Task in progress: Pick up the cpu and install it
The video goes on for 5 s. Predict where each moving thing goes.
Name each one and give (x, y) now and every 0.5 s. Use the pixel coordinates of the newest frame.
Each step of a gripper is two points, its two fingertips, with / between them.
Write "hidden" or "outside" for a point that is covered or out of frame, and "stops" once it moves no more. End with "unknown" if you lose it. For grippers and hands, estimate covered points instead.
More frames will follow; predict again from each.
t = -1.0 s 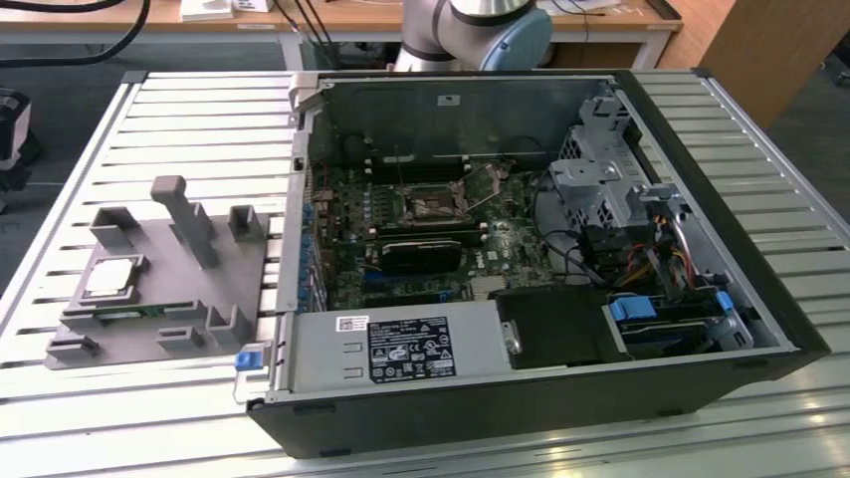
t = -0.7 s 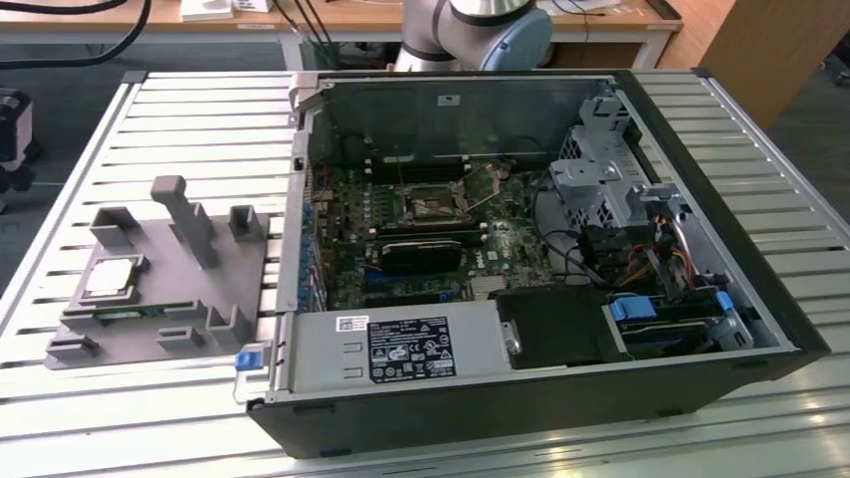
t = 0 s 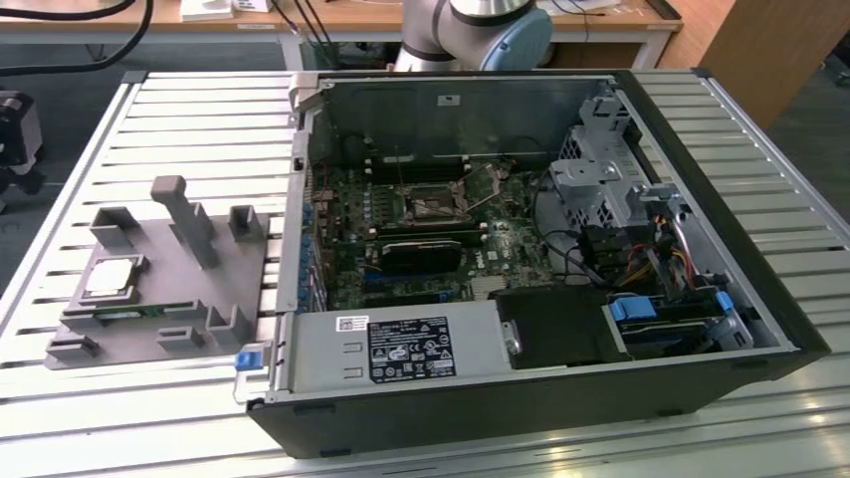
gripper: (52, 231)/(23, 232) (61, 232)/(16, 234) (68, 234)/(13, 236) (70, 236)/(15, 238) (71, 237)/(17, 239) (72, 238)/(18, 240) stops

